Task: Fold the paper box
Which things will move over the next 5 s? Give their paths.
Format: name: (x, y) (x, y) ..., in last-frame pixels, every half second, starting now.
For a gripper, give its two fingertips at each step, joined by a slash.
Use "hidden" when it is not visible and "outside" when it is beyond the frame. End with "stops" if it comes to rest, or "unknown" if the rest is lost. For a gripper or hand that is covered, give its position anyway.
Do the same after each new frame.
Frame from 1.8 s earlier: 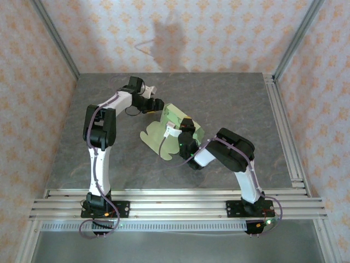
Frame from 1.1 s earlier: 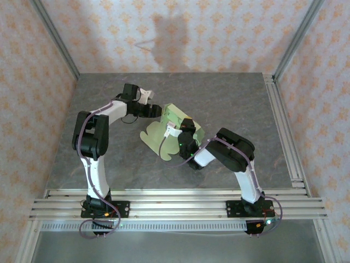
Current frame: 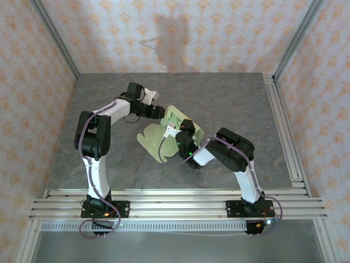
robot's left gripper: (156, 113)/(165, 115) (154, 115)/(162, 116) (152, 115)/(161, 117) (151, 115)/(161, 116) (154, 116)/(163, 118) (153, 117)/(162, 118) (143, 108)/(153, 108) (140, 106)/(150, 105) (142, 108)/(152, 108) (147, 106)/(155, 108) (156, 112)/(162, 116)

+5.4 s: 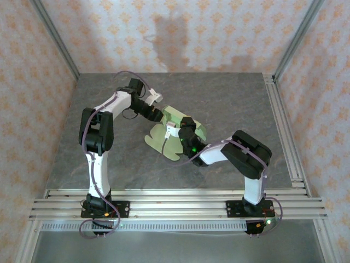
light green paper box: (174, 133) (174, 134) (174, 134) (174, 135) (174, 134) (174, 131) (174, 132) (176, 135) (177, 138) stops
robot's left gripper: (157, 116)/(163, 119) (161, 117)/(166, 120) (163, 117)/(167, 119) (165, 117)/(166, 118) (165, 118)/(165, 118) (163, 116)/(163, 116) (168, 118)/(168, 118) (169, 122)/(169, 122) (169, 124)/(169, 124) stops
robot's right gripper: (186, 117)/(186, 116) (187, 118)/(187, 118) (186, 119)/(187, 119) (187, 119)/(187, 119) (186, 119)/(186, 117) (180, 126)/(188, 111) (181, 115)/(199, 104) (192, 103)/(203, 107) (178, 115)/(188, 119) (176, 120)/(185, 125) (176, 120)/(185, 125)

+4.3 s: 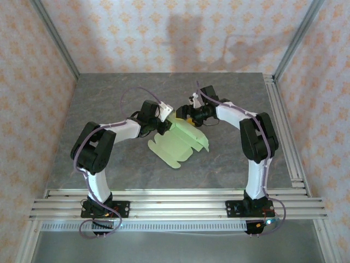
light green paper box: (178, 140) (177, 140) (176, 141) (181, 139) (180, 139) (179, 138) (178, 136) (181, 132) (186, 120) (187, 103) (187, 98)
robot's left gripper: (170, 123)/(171, 124) (168, 123)/(172, 125) (169, 123)/(172, 125) (173, 124)/(174, 124) (174, 126)/(174, 126) (176, 122)/(177, 122) (175, 119)/(177, 120) (176, 119)/(176, 119) (175, 111)/(175, 111) (177, 98)/(177, 98) (178, 96)/(178, 95)
robot's right gripper: (175, 118)/(185, 123) (176, 121)/(185, 125) (176, 120)/(185, 126) (176, 120)/(185, 125) (181, 115)/(190, 121) (188, 116)/(194, 119) (181, 119)/(187, 121) (182, 116)/(188, 119) (214, 100)/(221, 107) (213, 95)/(218, 102) (204, 91)/(206, 97)

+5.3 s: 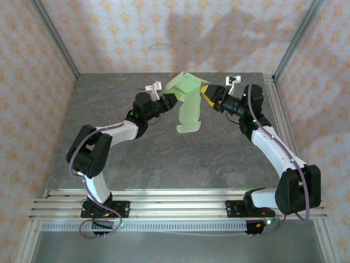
light green paper box: (187, 99) (189, 101) (189, 104) (188, 102) (183, 104) (176, 108) (174, 109) (174, 109) (174, 109) (174, 109) (176, 111)
robot's left gripper: (178, 96)/(179, 96) (179, 98)/(179, 98) (178, 98)/(178, 98) (177, 97)/(177, 97) (164, 101)/(164, 101) (157, 105)/(157, 105) (156, 106)/(156, 106) (156, 106)/(156, 106) (156, 106)/(156, 106) (156, 106)/(156, 106) (159, 109)/(159, 109)
robot's right gripper: (201, 90)/(204, 95) (201, 94)/(202, 95) (202, 97)/(203, 97) (202, 96)/(207, 101) (195, 88)/(206, 91) (168, 81)/(182, 80) (163, 84)/(175, 83) (168, 87)/(172, 87) (170, 88)/(170, 88) (165, 88)/(176, 88) (195, 79)/(207, 79)

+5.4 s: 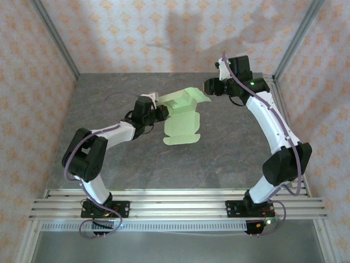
light green paper box: (182, 113) (182, 110) (183, 110) (183, 108) (184, 107) (185, 106) (185, 106) (184, 106) (184, 107) (184, 107) (183, 110)
robot's right gripper: (206, 87)/(215, 86) (193, 101)/(199, 98) (189, 100)/(195, 97) (188, 94)/(193, 91) (189, 92)/(193, 89) (192, 90)/(193, 89) (190, 89)/(194, 87) (193, 87)/(193, 87) (193, 87)/(194, 86) (192, 87)/(192, 87) (183, 90)/(193, 84)

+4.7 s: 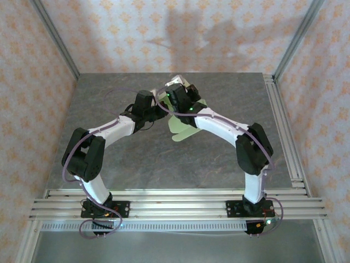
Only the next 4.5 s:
light green paper box: (183, 108) (182, 111) (178, 106) (170, 121) (169, 124) (168, 124) (168, 124) (168, 124) (168, 124) (175, 123)
robot's left gripper: (168, 109)/(168, 109) (167, 108)/(167, 108) (161, 110)/(162, 110) (155, 132)/(155, 132) (162, 140)/(162, 140) (160, 149)/(164, 136) (150, 139)/(159, 122) (139, 128)/(152, 115) (146, 134)/(156, 119) (157, 137)/(165, 121)
robot's right gripper: (190, 89)/(192, 87) (182, 91)/(196, 84) (196, 95)/(211, 91) (203, 95)/(219, 94) (199, 100)/(215, 99) (199, 101)/(214, 100) (199, 101)/(214, 100) (203, 102)/(219, 101) (207, 101)/(223, 100) (207, 101)/(223, 100)

